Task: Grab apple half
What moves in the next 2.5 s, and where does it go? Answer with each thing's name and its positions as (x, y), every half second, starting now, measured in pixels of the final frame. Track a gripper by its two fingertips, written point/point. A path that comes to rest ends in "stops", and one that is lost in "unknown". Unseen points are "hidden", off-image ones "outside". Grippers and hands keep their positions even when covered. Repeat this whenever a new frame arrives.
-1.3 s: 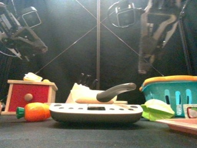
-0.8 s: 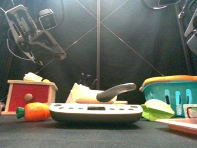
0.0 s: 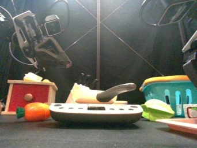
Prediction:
left gripper: (71, 64)/(68, 66) (69, 66)/(67, 69) (68, 68)/(65, 71) (67, 69)/(65, 72) (66, 71)/(63, 73) (66, 72)/(63, 74)

